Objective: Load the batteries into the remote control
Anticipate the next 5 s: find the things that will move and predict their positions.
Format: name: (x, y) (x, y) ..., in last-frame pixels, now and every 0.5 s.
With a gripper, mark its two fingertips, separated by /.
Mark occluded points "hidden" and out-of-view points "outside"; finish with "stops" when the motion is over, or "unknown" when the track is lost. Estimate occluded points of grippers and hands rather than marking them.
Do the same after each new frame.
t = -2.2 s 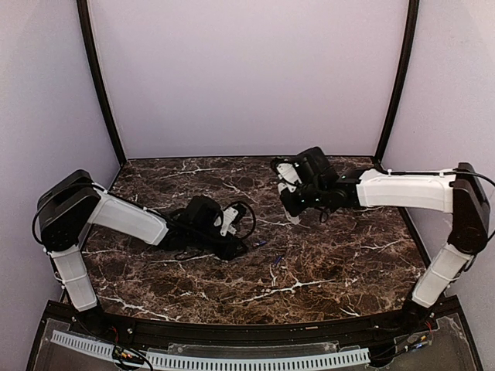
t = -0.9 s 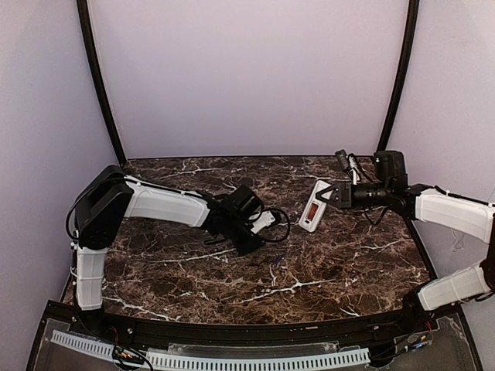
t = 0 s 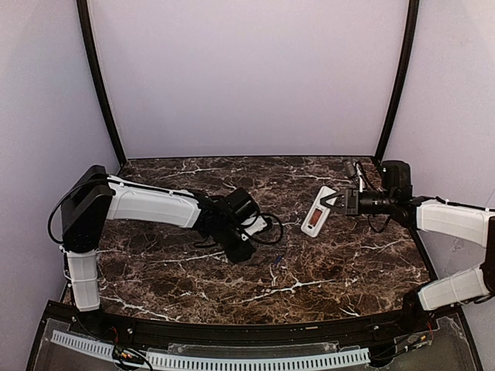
white remote control: (319, 211) (326, 210) (330, 212) (328, 213) (317, 216) (295, 218) (281, 222) (278, 219) stops
robot's left gripper: (242, 248)/(249, 259) (267, 239)/(277, 250) (272, 250)/(280, 259) (275, 258)/(277, 261) (255, 248)/(256, 250) (274, 205)/(276, 207) (281, 216)/(283, 218) (281, 216)/(283, 218) (281, 215)/(282, 217) (278, 214)/(282, 218) (272, 209)/(282, 218)
robot's right gripper: (322, 201)/(324, 201) (331, 201)/(332, 201) (333, 203)/(334, 203) (334, 203)/(335, 203) (322, 207)/(323, 208) (298, 210)/(298, 210) (287, 210)/(286, 211) (284, 206)/(283, 208) stops

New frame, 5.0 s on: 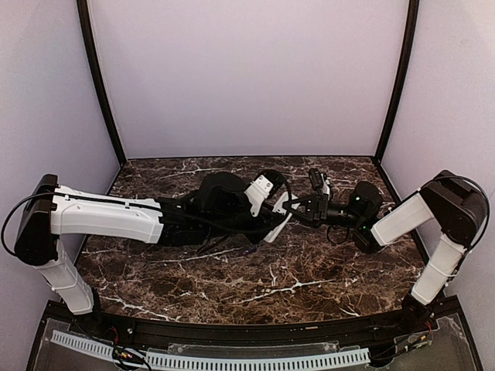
white remote control: (278, 216) (278, 216) (275, 222) (267, 231) (261, 236) (257, 239) (255, 241) stops
purple battery: hidden (275, 223) (274, 227) hidden hidden (256, 247) (255, 249) stops
robot's left gripper: (272, 209)/(282, 218) (269, 211)/(274, 217) (261, 216)/(264, 231) (260, 226)/(259, 238) (261, 232)/(259, 243) (261, 236)/(259, 245) (261, 238)/(259, 246) (258, 238)/(256, 245) (257, 240)/(255, 247) stops
robot's right gripper: (284, 205)/(283, 207) (284, 205)/(283, 206) (280, 207)/(280, 208) (271, 219)/(270, 220) (263, 225)/(263, 226) (260, 227)/(259, 228) (257, 230)/(257, 231) stops

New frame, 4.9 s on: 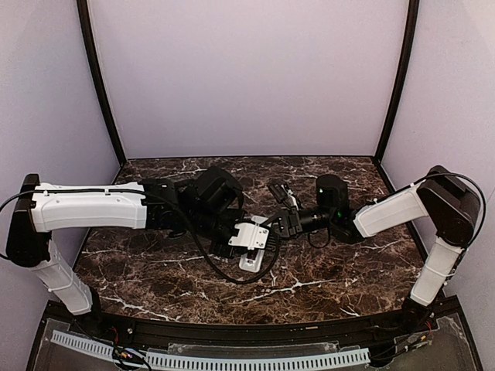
white remote control: (254, 243) (254, 241) (264, 233) (281, 224) (285, 227) (293, 220) (302, 217) (311, 216) (318, 216) stops
purple battery: (254, 252) hidden (266, 235) (279, 230) hidden (275, 254) hidden hidden hidden hidden hidden
robot's left gripper: (256, 239)/(254, 249) (257, 237)/(253, 252) (251, 218)/(252, 231) (217, 229)/(227, 239) (222, 237)/(235, 249) (231, 236)/(241, 246) (260, 241)/(266, 250) (270, 248)/(274, 256) (266, 250)/(268, 252) (214, 214)/(217, 214) (202, 248)/(204, 247)
robot's right gripper: (256, 232)/(256, 233) (255, 230)/(256, 231) (260, 227)/(261, 228) (281, 217)/(285, 216) (279, 223)/(283, 219) (279, 222)/(284, 217) (314, 204)/(319, 202) (317, 207)/(322, 206) stops

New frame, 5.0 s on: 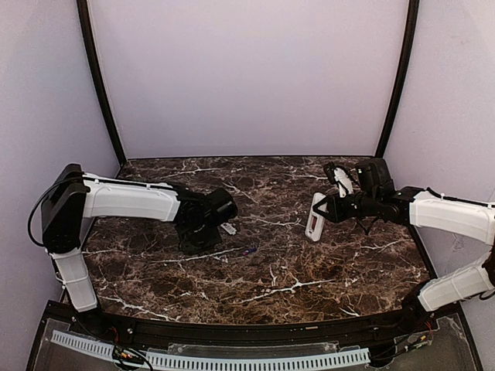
white remote control: (316, 216) (316, 216) (316, 217) (317, 218) (317, 218) (314, 217) (299, 217) (284, 222) (275, 221) stops
robot's left gripper: (202, 248)/(204, 247) (201, 257)/(210, 254) (204, 235)/(222, 234) (244, 221)/(255, 229) (250, 242)/(255, 249) (250, 251)/(251, 253) (255, 217)/(256, 218) (273, 222)/(275, 224) stops
robot's right gripper: (315, 208)/(320, 207) (315, 207)/(319, 206) (315, 208)/(319, 207) (317, 209)/(321, 208) (318, 209)/(322, 208) (316, 208)/(320, 207) (302, 207)/(304, 206) (286, 212)/(287, 213) (279, 211)/(280, 212) stops

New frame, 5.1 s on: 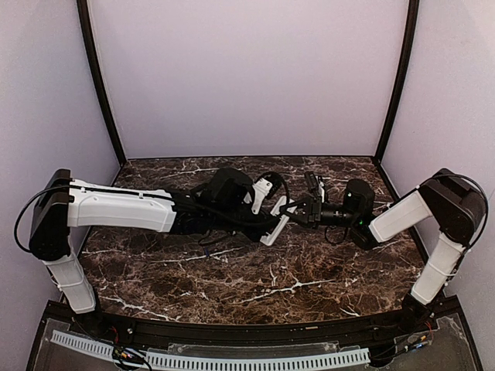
white remote control: (276, 220) (275, 223) (276, 228) (277, 230) (278, 232) (280, 233) (282, 228) (282, 220) (282, 215) (280, 219) (281, 223)
robot's left gripper: (273, 221)/(275, 222) (272, 227)/(274, 229) (273, 235)/(275, 236) (275, 239)/(276, 240) (277, 242)/(278, 243) (278, 241)/(279, 242) (274, 236)/(277, 238) (267, 227)/(275, 234) (255, 220)/(266, 229) (258, 219)/(271, 232) (272, 228)/(283, 241)
robot's right gripper: (280, 209)/(281, 211) (280, 212)/(280, 213) (280, 216)/(281, 218) (282, 219)/(283, 221) (284, 221)/(285, 222) (285, 221)/(286, 222) (286, 217)/(287, 218) (286, 209)/(286, 209) (287, 205)/(286, 206) (286, 210)/(287, 211) (284, 212)/(286, 215)

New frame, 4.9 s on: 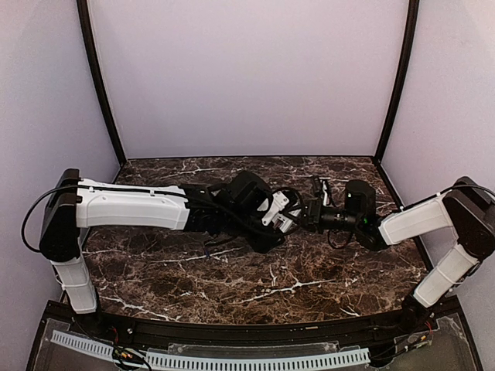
white remote control: (281, 223) (281, 224) (282, 226) (282, 230) (283, 232) (284, 234) (285, 235) (284, 235) (281, 240) (277, 244) (276, 245)
purple battery: (280, 226) (281, 226) hidden (282, 236) (283, 238) (284, 240) (285, 242) (284, 242) (281, 246) (277, 250) (275, 250)
robot's left gripper: (271, 227)/(283, 241) (274, 233)/(281, 241) (274, 232)/(282, 241) (252, 206)/(265, 217) (194, 233)/(204, 238) (190, 242)/(200, 245) (196, 247)/(205, 248) (206, 250)/(212, 252) (212, 253)/(214, 254) (244, 236)/(247, 237) (260, 246)/(262, 247)
robot's right gripper: (284, 212)/(286, 215) (285, 214)/(286, 216) (285, 214)/(287, 216) (289, 219)/(290, 221) (290, 221)/(291, 222) (290, 224)/(290, 224) (289, 224)/(290, 224) (290, 225)/(290, 225) (288, 227)/(289, 227) (281, 233)/(282, 234) (278, 235)/(279, 237)

